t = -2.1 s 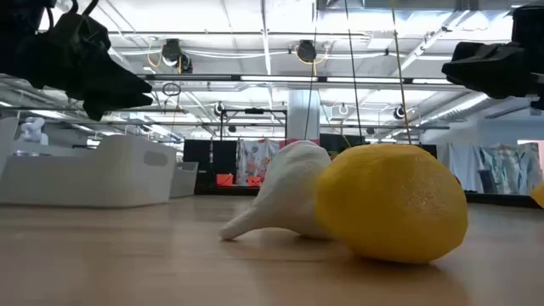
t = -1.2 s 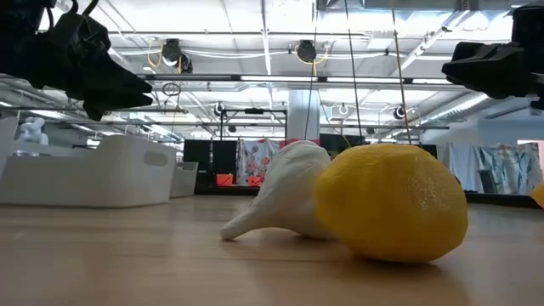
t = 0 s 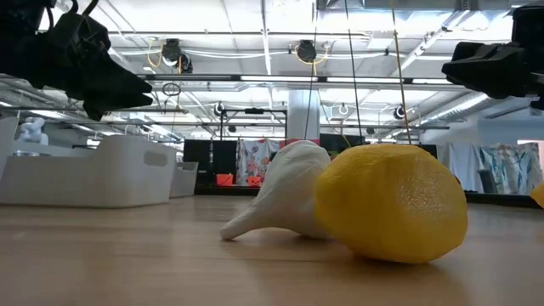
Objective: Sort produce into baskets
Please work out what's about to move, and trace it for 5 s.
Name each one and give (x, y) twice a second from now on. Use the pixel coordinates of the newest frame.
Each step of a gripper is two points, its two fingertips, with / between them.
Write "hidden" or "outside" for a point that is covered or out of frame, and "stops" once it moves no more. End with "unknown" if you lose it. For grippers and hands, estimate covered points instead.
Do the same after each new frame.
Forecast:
robot's left gripper: (153, 100)/(152, 89) (153, 100)/(152, 89) (153, 100)/(152, 89) (152, 101)/(152, 83) (176, 38)/(172, 18) outside (350, 70)/(357, 62) (373, 132)/(392, 125) (371, 159)/(390, 161) (359, 171)/(373, 174) (344, 180)/(353, 186)
robot's right gripper: (442, 72)/(442, 72) (442, 72)/(442, 72) (442, 72)/(442, 72) (442, 69)/(442, 69) (444, 28)/(444, 28) (445, 11)/(440, 17) (427, 26)/(418, 36) (433, 87)/(432, 87) stops

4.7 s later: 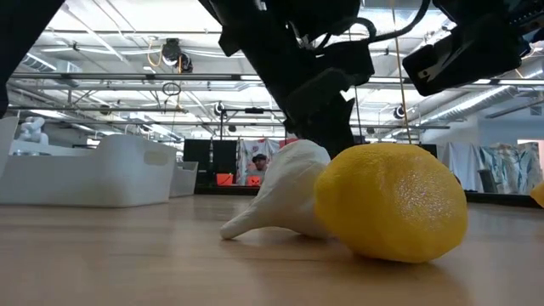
round red fruit: hidden hidden hidden hidden (226, 111) (175, 131) hidden hidden hidden hidden hidden
white garlic bulb: hidden (269, 193) (259, 192) (249, 192) stops
robot's left gripper: (352, 176)/(363, 180) (342, 182)/(351, 187) (336, 186)/(342, 194) (333, 138)/(337, 140) (229, 94)/(231, 99) (171, 138)/(182, 143) (167, 137)/(183, 144) (225, 126)/(239, 123) (297, 136)/(311, 136) (306, 162)/(323, 170) (293, 175)/(309, 180)
robot's right gripper: (429, 89)/(429, 89) (429, 88)/(429, 88) (428, 88)/(428, 88) (428, 88)/(428, 88) (428, 88)/(428, 88) (425, 82)/(425, 82) (422, 77)/(422, 77) (422, 77)/(422, 77) (420, 77)/(420, 77) (423, 83)/(423, 83) (423, 84)/(423, 84)

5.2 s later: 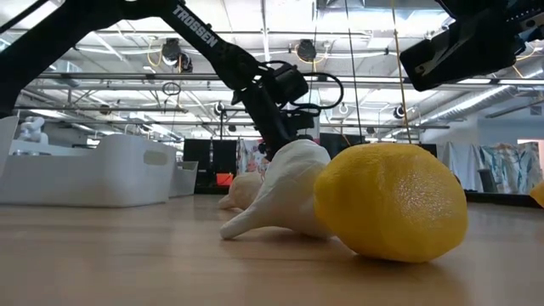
round red fruit: hidden hidden hidden (263, 128) (190, 134) (161, 145) hidden hidden hidden hidden hidden
robot's left gripper: (294, 176)/(310, 181) (290, 179)/(304, 184) (290, 179)/(301, 184) (260, 113)/(270, 113) (184, 128)/(194, 134) (153, 145)/(170, 150) (157, 145)/(174, 150) (205, 136)/(219, 136) (293, 97)/(300, 85) (315, 78)/(315, 64) (300, 95)/(301, 85)
robot's right gripper: (423, 83)/(423, 83) (423, 83)/(423, 83) (423, 83)/(423, 83) (422, 81)/(422, 81) (423, 81)/(423, 81) (423, 81)/(423, 81) (423, 81)/(423, 81) (422, 80)/(422, 80) (430, 91)/(430, 91) (427, 85)/(427, 85) (433, 121)/(435, 121)

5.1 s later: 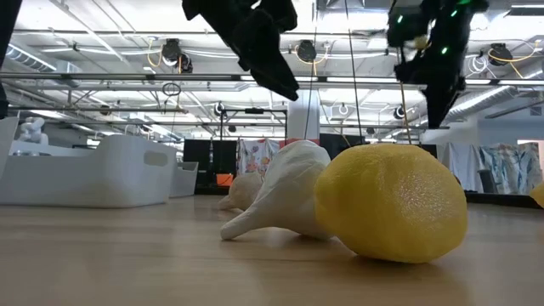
round red fruit: hidden hidden hidden hidden hidden (448, 185) (447, 177) (447, 168) (381, 147) (272, 117) (190, 110)
robot's left gripper: (297, 98)/(297, 89) (293, 102)/(290, 94) (290, 104)/(287, 97) (286, 115)/(284, 109) (286, 115)/(284, 109) (286, 116)/(285, 109) (285, 116)/(284, 109) (267, 121)/(265, 117) (219, 76)/(222, 71) (193, 96)/(207, 94) (170, 95)/(189, 99)
robot's right gripper: (432, 130)/(434, 129) (441, 159)/(444, 154) (445, 152)/(445, 145) (429, 149)/(440, 149) (428, 174)/(441, 172) (434, 188)/(450, 186) (435, 194)/(450, 191) (438, 186)/(448, 184) (371, 146)/(380, 150) (244, 86)/(253, 100) (168, 92)/(179, 109)

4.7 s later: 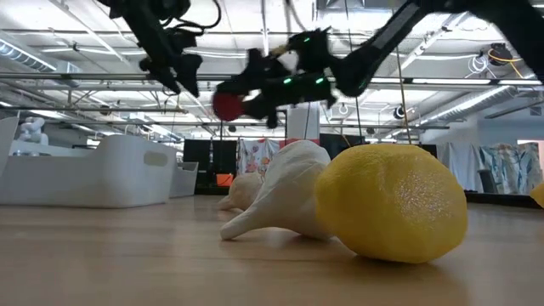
round red fruit: (228, 105) (164, 113) (161, 139) hidden hidden hidden hidden hidden hidden hidden hidden
robot's left gripper: (180, 93)/(198, 96) (171, 95)/(191, 99) (171, 95)/(190, 99) (171, 95)/(190, 99) (170, 99)/(189, 102) (197, 107)/(209, 100) (236, 78)/(240, 66) (243, 67)/(246, 53) (245, 65)/(245, 49) (242, 69)/(241, 54) (242, 69)/(241, 54)
robot's right gripper: (212, 90)/(221, 107) (151, 96)/(164, 112) (146, 121)/(164, 136) (149, 120)/(168, 136) (207, 132)/(222, 142) (330, 94)/(320, 116) outside/(461, 38) outside outside outside outside

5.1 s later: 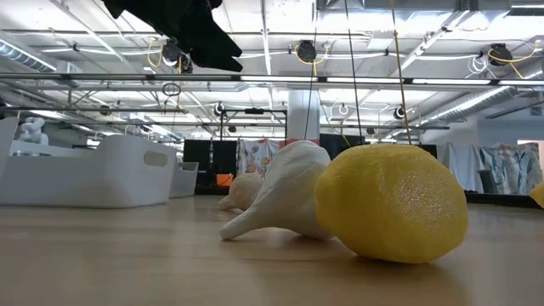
red apple: hidden hidden hidden (315, 119) (267, 106) (199, 106) hidden hidden hidden hidden hidden
robot's left gripper: (242, 69)/(241, 54) (242, 69)/(241, 54) (235, 79)/(237, 69) (221, 97)/(225, 92) (195, 109)/(211, 109) (174, 101)/(193, 98) (171, 93)/(189, 89) (170, 90)/(189, 86) (171, 92)/(189, 88) (166, 97)/(184, 94) (154, 130)/(170, 130)
robot's right gripper: outside outside outside (381, 152)/(374, 133) (233, 88)/(251, 95) (174, 99)/(190, 115) (142, 111)/(161, 125) (144, 111)/(166, 126) (148, 116)/(172, 131) (176, 112)/(199, 123) (248, 89)/(264, 94)

